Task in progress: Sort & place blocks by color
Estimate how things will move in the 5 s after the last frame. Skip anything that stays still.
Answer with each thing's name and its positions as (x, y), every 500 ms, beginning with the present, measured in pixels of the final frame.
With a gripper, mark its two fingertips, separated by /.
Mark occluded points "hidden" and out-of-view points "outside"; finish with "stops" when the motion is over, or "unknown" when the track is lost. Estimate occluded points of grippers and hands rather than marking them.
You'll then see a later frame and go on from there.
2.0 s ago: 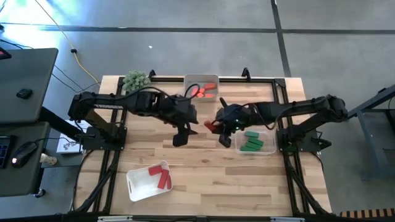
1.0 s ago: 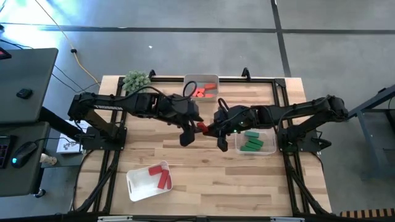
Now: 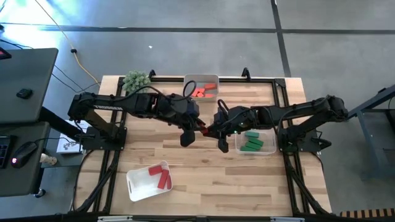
red block: (202, 128) (195, 136) hidden hidden hidden hidden hidden (138, 183) (137, 182) (137, 175) (137, 172)
white plastic bin: (149, 181) (149, 181) (149, 181) (149, 181) (149, 181) (149, 181) (149, 181) (149, 181) (149, 179) (149, 175) (149, 173)
robot's left gripper: (205, 125)/(205, 127) (198, 131)/(198, 132) (175, 153)/(176, 155) (155, 175)/(155, 176) (152, 180)/(153, 181) (150, 177)/(151, 181) (149, 184)/(151, 189) (142, 211)/(143, 216) (141, 206)/(142, 210) (136, 196)/(138, 201) (137, 195)/(138, 199)
robot's right gripper: (203, 134)/(204, 132) (204, 135)/(205, 128) (205, 130)/(206, 121) (205, 123)/(206, 114) (206, 123)/(208, 114) stops

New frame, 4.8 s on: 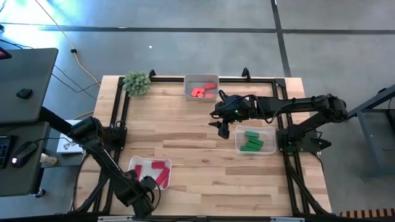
robot's left gripper: (136, 192)/(138, 197) (137, 196)/(139, 201) (161, 165)/(162, 169) (186, 139)/(185, 144) (179, 132)/(178, 137) (162, 131)/(161, 135) (158, 130)/(157, 134) stops
robot's right gripper: (209, 124)/(210, 115) (209, 124)/(211, 116) (209, 124)/(210, 116) (208, 121)/(212, 113) (206, 120)/(211, 115) (206, 121)/(211, 115) (206, 120)/(210, 115) (208, 119)/(211, 113) (236, 103)/(239, 95) (245, 120)/(245, 112) (246, 126)/(245, 119)

